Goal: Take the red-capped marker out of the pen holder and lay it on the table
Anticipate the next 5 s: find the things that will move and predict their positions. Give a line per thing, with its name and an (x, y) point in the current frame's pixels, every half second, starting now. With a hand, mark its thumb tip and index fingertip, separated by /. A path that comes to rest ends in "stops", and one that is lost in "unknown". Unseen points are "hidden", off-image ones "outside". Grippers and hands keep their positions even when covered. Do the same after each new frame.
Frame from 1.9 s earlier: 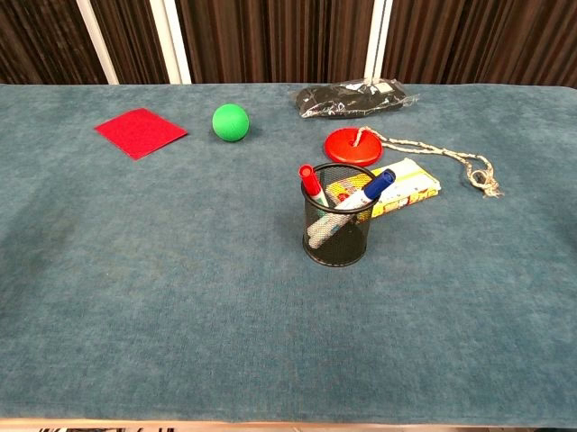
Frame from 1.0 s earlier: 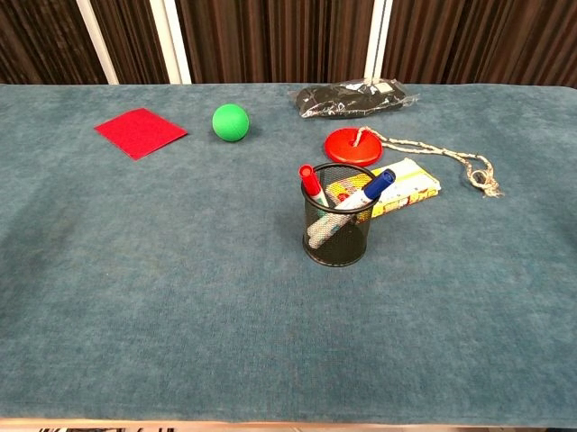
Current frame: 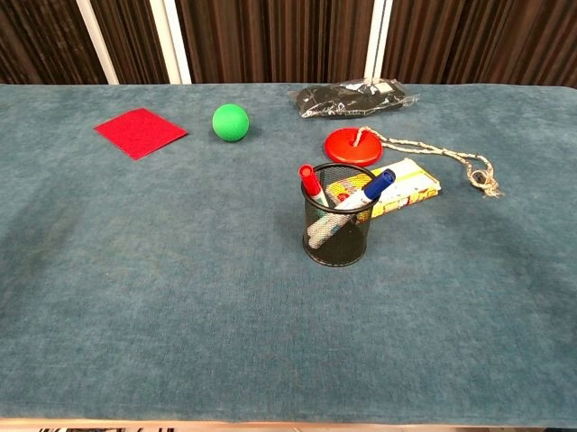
five-fingered robot hand: outside (468, 158)/(413, 58) (360, 176)/(325, 110) (331, 177)/(312, 132) (317, 180)/(304, 147) (319, 187)/(312, 159) (318, 192)/(312, 166) (314, 188)/(308, 167) (311, 193)/(308, 171) stops

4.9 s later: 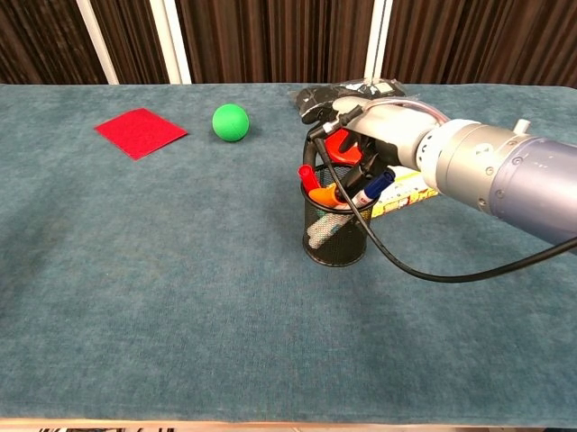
red-capped marker: (324, 206) (320, 202) (332, 156) (367, 69) (439, 46) (459, 129) (450, 181) (415, 215) (374, 271) (380, 278) (380, 277)
five-fingered robot hand: (310, 194)/(308, 174) (307, 190)/(308, 167) (328, 143)/(331, 110) (372, 51)/(379, 7) (455, 16)/(460, 0) (471, 106)/(469, 91) (458, 164)/(453, 148) (437, 164)/(429, 131) (444, 115)/(433, 48) (526, 100)/(522, 4) outside

